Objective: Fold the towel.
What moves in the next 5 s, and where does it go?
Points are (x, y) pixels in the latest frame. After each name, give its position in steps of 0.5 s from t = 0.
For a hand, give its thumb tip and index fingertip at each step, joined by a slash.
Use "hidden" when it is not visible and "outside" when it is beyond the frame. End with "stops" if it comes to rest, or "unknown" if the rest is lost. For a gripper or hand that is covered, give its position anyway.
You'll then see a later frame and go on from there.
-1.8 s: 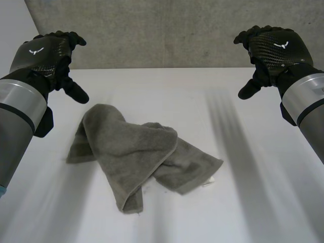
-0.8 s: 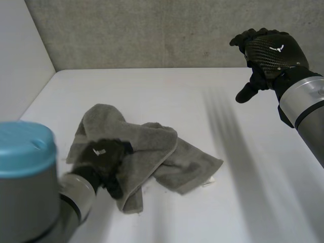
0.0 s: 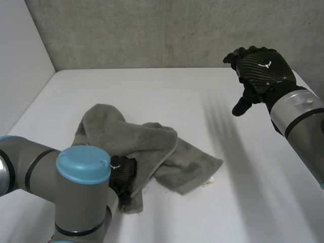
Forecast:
gray towel: (138, 153) (138, 153) (139, 149) (123, 139) (120, 91) (139, 36) (179, 133) (179, 129) (178, 125) (180, 129) (172, 125)
left hand: (127, 202)/(135, 177) (138, 204)/(144, 185) (125, 176)/(127, 158) (78, 124)/(82, 103) (54, 54)/(61, 35) (70, 21)/(71, 8) (105, 140)/(118, 114) (101, 142)/(113, 117) (96, 143)/(107, 119) (94, 147)/(105, 127) (72, 131)/(85, 109)
right hand: (235, 113)/(225, 61) (234, 118)/(223, 68) (231, 123)/(219, 75) (190, 145)/(175, 105) (199, 74)/(186, 52) (224, 55)/(209, 34) (216, 167)/(201, 134) (235, 163)/(224, 139) (255, 158)/(247, 143) (255, 175)/(248, 159) (291, 111)/(279, 99)

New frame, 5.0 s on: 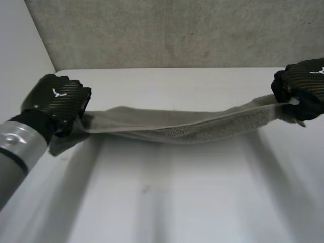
gray towel: (172, 125) (172, 138) (171, 82) (171, 75) (172, 132) (172, 132) (172, 133) (172, 133) (172, 133) (176, 136) (180, 141)
left hand: (72, 131)/(85, 109) (90, 127)/(99, 110) (100, 124)/(108, 110) outside (94, 160)/(109, 143) (86, 163)/(100, 144) (78, 165)/(92, 146) (77, 165)/(91, 145) (79, 159)/(91, 144) (74, 157)/(87, 142) (67, 158)/(82, 142)
right hand: (291, 111)/(279, 99) (270, 129)/(259, 118) (257, 140)/(247, 129) outside (259, 163)/(249, 151) (268, 160)/(258, 148) (276, 156)/(267, 145) (276, 156)/(268, 146) (275, 157)/(266, 147) (284, 156)/(274, 145) (295, 154)/(283, 143)

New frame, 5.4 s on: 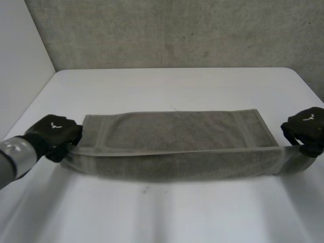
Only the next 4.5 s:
gray towel: (183, 145) (181, 139) (179, 134) (190, 135) (206, 137) (221, 140) (188, 140) (186, 141) (185, 139) (164, 139)
left hand: (62, 158)/(77, 141) (71, 140)/(88, 114) (81, 122)/(98, 87) (81, 123)/(97, 84) (79, 130)/(93, 87) (77, 137)/(90, 90) (78, 136)/(91, 87) (119, 133)/(136, 87) (129, 155)/(146, 111) (92, 142)/(102, 92)
right hand: (304, 152)/(291, 141) (285, 129)/(272, 107) (266, 106)/(254, 73) outside outside outside (147, 150)/(134, 135) (221, 151)/(203, 114) (240, 139)/(228, 123) (149, 175)/(126, 153)

